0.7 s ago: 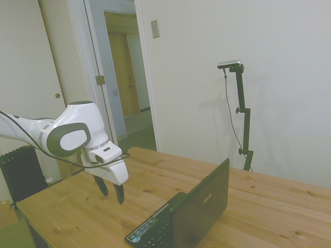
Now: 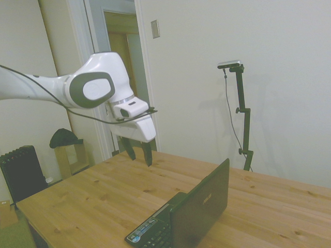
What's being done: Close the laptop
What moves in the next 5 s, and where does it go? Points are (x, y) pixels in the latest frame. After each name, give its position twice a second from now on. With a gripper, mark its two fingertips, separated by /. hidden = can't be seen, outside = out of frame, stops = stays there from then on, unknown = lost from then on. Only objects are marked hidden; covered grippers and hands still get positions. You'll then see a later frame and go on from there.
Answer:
black laptop: (185, 217) (185, 217) (185, 217) (185, 217) (185, 217) (185, 217) (185, 217) (184, 216) (179, 214) (176, 220) (174, 224)
robot gripper: (133, 160)/(149, 166) (166, 177)/(189, 192) (200, 195)/(228, 218) (226, 211)/(261, 239) (227, 220)/(263, 246) (231, 223)/(253, 238) (233, 224)/(241, 229) (216, 202)/(218, 203) (192, 190)/(193, 191) (176, 203)/(178, 204) (167, 211)/(169, 212)

